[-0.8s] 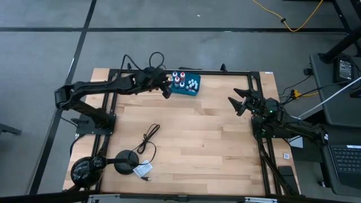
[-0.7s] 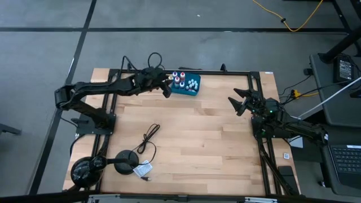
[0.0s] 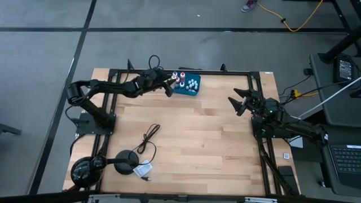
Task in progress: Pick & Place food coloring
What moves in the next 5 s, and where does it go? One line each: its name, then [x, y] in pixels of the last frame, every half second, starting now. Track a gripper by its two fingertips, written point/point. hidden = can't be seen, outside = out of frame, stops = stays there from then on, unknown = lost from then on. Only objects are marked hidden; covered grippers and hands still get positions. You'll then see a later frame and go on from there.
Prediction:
robot's left gripper: [174, 76]/[176, 79] [176, 77]/[178, 80] [176, 79]/[178, 82] [175, 78]/[180, 83] [168, 73]/[175, 82] [153, 70]/[160, 82] [141, 80]/[148, 91] [139, 87]/[145, 99] [135, 85]/[142, 97] stops

